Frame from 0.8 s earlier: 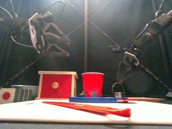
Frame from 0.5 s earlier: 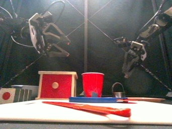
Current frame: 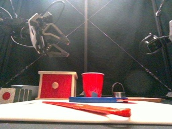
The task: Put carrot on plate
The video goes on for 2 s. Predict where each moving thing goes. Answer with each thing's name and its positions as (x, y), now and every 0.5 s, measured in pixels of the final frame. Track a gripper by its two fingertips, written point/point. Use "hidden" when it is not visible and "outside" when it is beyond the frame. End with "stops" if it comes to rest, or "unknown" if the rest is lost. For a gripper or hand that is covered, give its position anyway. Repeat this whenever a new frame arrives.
orange toy carrot with green leaf: hidden hidden hidden (163, 86) (143, 80)
left gripper: (69, 43)/(68, 55) (68, 44)/(67, 56) (68, 47)/(67, 58) (68, 49)/(67, 60) (68, 49)/(68, 60)

